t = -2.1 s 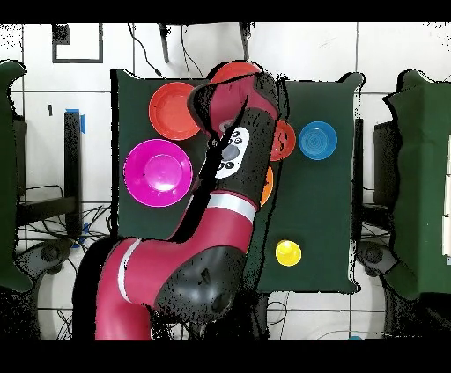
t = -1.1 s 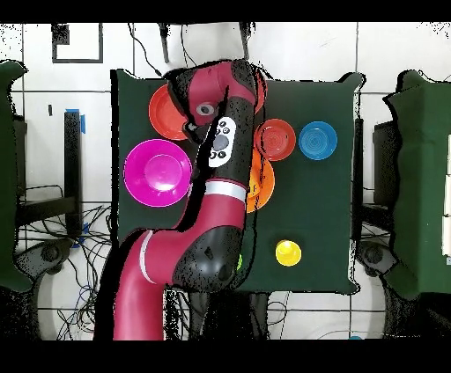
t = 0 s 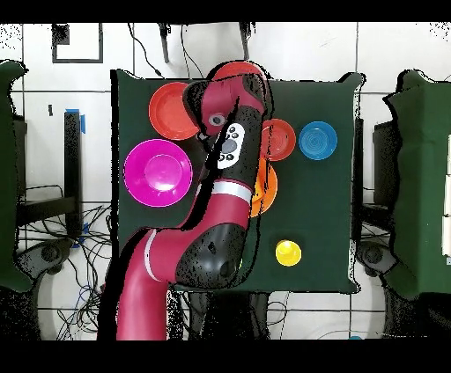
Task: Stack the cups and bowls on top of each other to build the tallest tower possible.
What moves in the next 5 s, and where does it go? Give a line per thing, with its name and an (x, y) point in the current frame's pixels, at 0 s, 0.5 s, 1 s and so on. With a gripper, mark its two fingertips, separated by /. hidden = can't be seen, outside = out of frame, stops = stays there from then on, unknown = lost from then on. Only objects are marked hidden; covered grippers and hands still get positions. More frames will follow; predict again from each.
orange bowl: (244, 184) (247, 189) stops
yellow-orange cup: (249, 189) (252, 193) (254, 195) (254, 196) (254, 196) hidden hidden hidden hidden hidden (250, 200)
gripper: (241, 172)/(246, 178) (246, 174)/(251, 181) (252, 177)/(253, 179) (255, 179)/(255, 179) (251, 188)/(251, 188) (258, 189)/(258, 189) (269, 183)/(269, 183) (266, 188)/(266, 188) (263, 189)/(263, 189) (263, 190)/(263, 190) (258, 187)/(263, 195)

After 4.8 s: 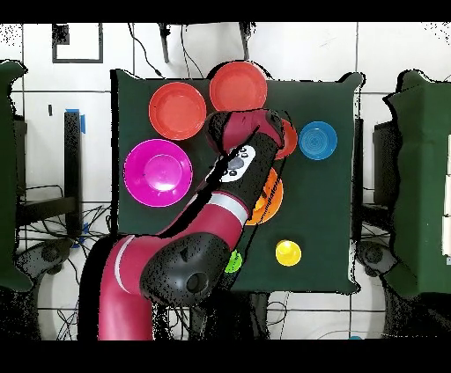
orange bowl: (250, 192) (247, 191) (245, 191) (244, 191) (244, 191) (243, 189) (243, 186) (241, 186) (241, 189) stops
yellow-orange cup: (252, 199) (247, 201) (242, 201) (241, 201) (241, 201) (242, 198) (244, 194) (245, 188) (247, 183) (249, 181) (251, 181)
gripper: (261, 187)/(265, 193) (252, 189)/(257, 197) (248, 190)/(253, 197) (246, 183)/(251, 191) (241, 176)/(245, 184) (228, 174)/(232, 182) (224, 173)/(229, 182) (221, 182)/(225, 190) (227, 182)/(231, 190) (243, 181)/(247, 188) (251, 172)/(256, 180)

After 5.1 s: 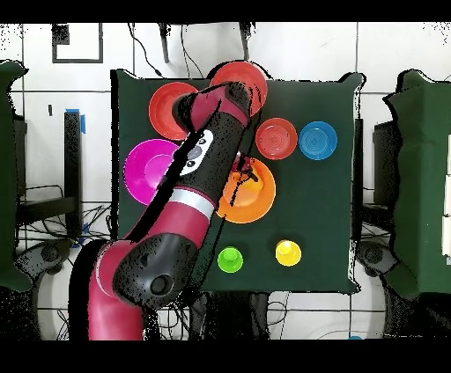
orange bowl: (242, 190) (240, 182) stops
yellow-orange cup: (251, 181) (247, 175) (246, 175) hidden hidden (242, 175) (243, 175) (244, 176) (245, 177) (242, 175) (239, 173)
gripper: (253, 170)/(257, 178) (268, 170)/(269, 171) (270, 176)/(270, 176) (267, 183)/(267, 183) (263, 184)/(263, 184) (287, 194)/(287, 194) (295, 200)/(295, 200) (291, 197)/(291, 197) (274, 189)/(279, 199) (266, 186)/(270, 196) (250, 176)/(254, 185)

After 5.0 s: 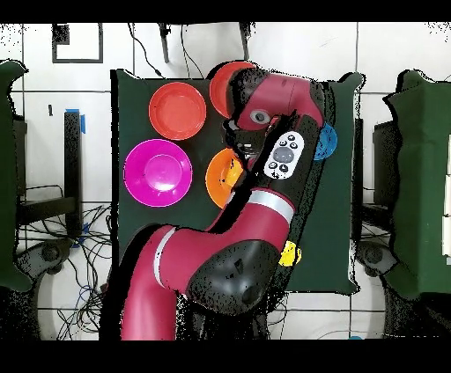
gripper: (250, 176)/(254, 185) (249, 168)/(252, 177) (255, 156)/(258, 166) (258, 147)/(261, 157) (247, 141)/(249, 152) (244, 142)/(246, 152) (251, 142)/(252, 152) (251, 139)/(252, 149) (244, 132)/(245, 142) (238, 132)/(240, 142) (227, 138)/(227, 148)

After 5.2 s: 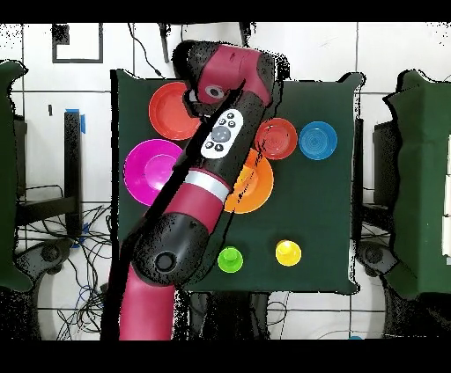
small red bowl: (276, 139) (276, 139) (276, 139) (278, 140) (287, 140) (320, 139) (320, 140) hidden hidden hidden hidden
gripper: (225, 138)/(225, 148) (234, 139)/(234, 150) (258, 144)/(258, 154) (253, 145)/(253, 156) (250, 144)/(250, 154) (317, 130)/(320, 142) (336, 159)/(336, 171) (317, 174)/(316, 183) (312, 163)/(313, 173) (310, 165)/(312, 177) (307, 173)/(309, 184)

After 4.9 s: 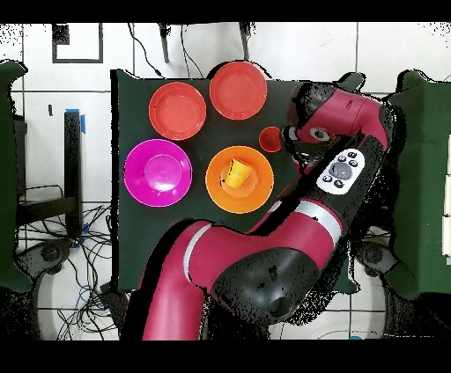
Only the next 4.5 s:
gripper: (308, 173)/(310, 184) (304, 173)/(306, 185) (304, 174)/(306, 186) (303, 173)/(305, 185) (294, 174)/(296, 185) (288, 155)/(290, 166) (278, 147)/(281, 158) (280, 149)/(280, 149) (281, 149)/(281, 149) (283, 142)/(286, 153)

